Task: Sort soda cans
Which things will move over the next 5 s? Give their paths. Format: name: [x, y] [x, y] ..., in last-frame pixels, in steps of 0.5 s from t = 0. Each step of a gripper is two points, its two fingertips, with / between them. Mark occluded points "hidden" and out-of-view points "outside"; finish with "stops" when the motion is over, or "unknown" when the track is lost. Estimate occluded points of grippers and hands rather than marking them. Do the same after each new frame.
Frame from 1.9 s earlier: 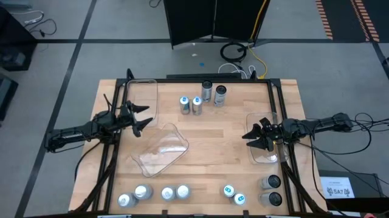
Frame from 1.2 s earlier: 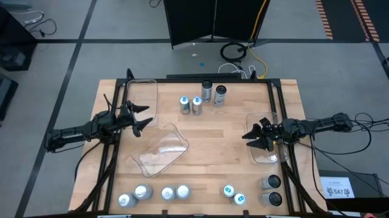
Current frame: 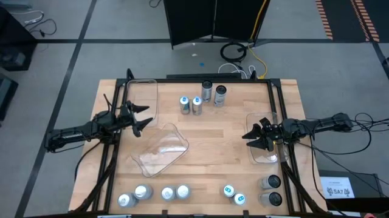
robot's left gripper: [150, 108]/[153, 119] [150, 108]/[153, 119] [150, 108]/[153, 119] [150, 108]/[153, 119] [150, 108]/[153, 119] [149, 107]/[153, 118] [147, 104]/[149, 113] [136, 93]/[138, 101] [159, 108]/[163, 117] [159, 124]/[163, 134] [148, 126]/[154, 136]

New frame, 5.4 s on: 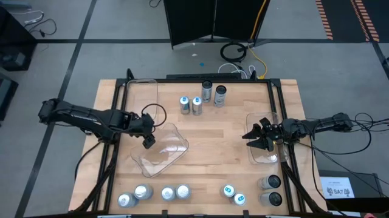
clear plastic bin: [160, 150] [160, 150] [160, 149] [159, 149] [159, 148] [159, 148] [161, 146] [169, 143] [179, 141] [185, 142] [190, 143]
robot's left gripper: [148, 128]/[155, 138] [145, 131]/[152, 139] [145, 133]/[151, 140] [147, 135]/[150, 139] [150, 136]/[152, 138] [150, 136]/[152, 138] [151, 137]/[152, 137] [157, 134]/[157, 135] [167, 138]/[167, 138] [172, 137]/[172, 137] [179, 142]/[179, 142]

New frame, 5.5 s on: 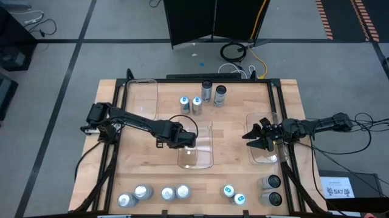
robot's left gripper: [180, 143]/[180, 143] [181, 141]/[181, 141] [183, 140]/[186, 140] [181, 140]/[185, 140] [178, 132]/[181, 134] [163, 120]/[167, 123] [146, 105]/[150, 107] [120, 93]/[125, 94] [121, 89]/[125, 90] [125, 98]/[129, 99] [128, 102]/[131, 103]

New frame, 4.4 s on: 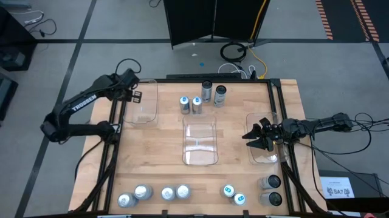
clear plastic bin: [142, 102] [142, 102] [143, 103] [142, 108] [146, 118] [153, 131] [158, 137] stops
robot's left gripper: [124, 96]/[128, 97] [126, 102]/[130, 102] [128, 104]/[129, 104] [127, 109]/[127, 109] [130, 120]/[130, 120] [141, 133]/[141, 133] [142, 139]/[143, 139] [141, 139]/[144, 139] [136, 136]/[141, 136] [140, 132]/[143, 135] [140, 133]/[142, 137]

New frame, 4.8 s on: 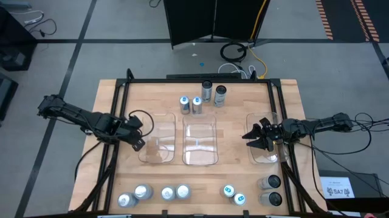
robot's right gripper: [246, 144]/[242, 138] [246, 144]/[242, 138] [246, 144]/[242, 138] [246, 144]/[242, 137] [246, 144]/[242, 137] [246, 144]/[242, 137] [243, 128]/[243, 121] [243, 122]/[245, 115] [244, 122]/[245, 116] [243, 123]/[245, 115] [257, 115]/[254, 104]

